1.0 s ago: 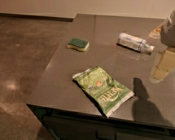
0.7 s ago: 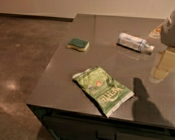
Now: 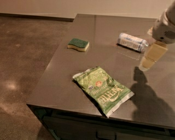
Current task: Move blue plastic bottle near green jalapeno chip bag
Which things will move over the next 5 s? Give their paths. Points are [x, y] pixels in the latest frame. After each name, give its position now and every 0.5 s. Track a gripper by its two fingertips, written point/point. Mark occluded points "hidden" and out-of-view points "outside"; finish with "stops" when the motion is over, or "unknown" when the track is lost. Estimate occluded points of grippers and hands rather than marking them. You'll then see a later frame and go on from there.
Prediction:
clear plastic bottle with blue and white label: [134, 43] [134, 43] [134, 43] [134, 43] [134, 43] [134, 44] [134, 44] [134, 44] [135, 44] [134, 50] [131, 58]
robot gripper: [142, 69]/[148, 33] [139, 58]/[148, 29] [137, 50]/[147, 26] [134, 49]/[145, 28] [132, 50]/[143, 30] [132, 49]/[141, 33] [133, 49]/[138, 36] [133, 48]/[137, 38] [134, 49]/[138, 38] [133, 56]/[136, 43] [131, 64]/[133, 51]

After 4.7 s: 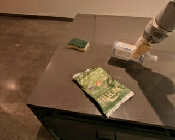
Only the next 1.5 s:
clear plastic bottle with blue and white label: [133, 53] [130, 61] [128, 65] [127, 67]
robot gripper: [132, 59]/[135, 46] [130, 67]/[132, 53] [128, 71]/[130, 57] [127, 74]/[128, 60]

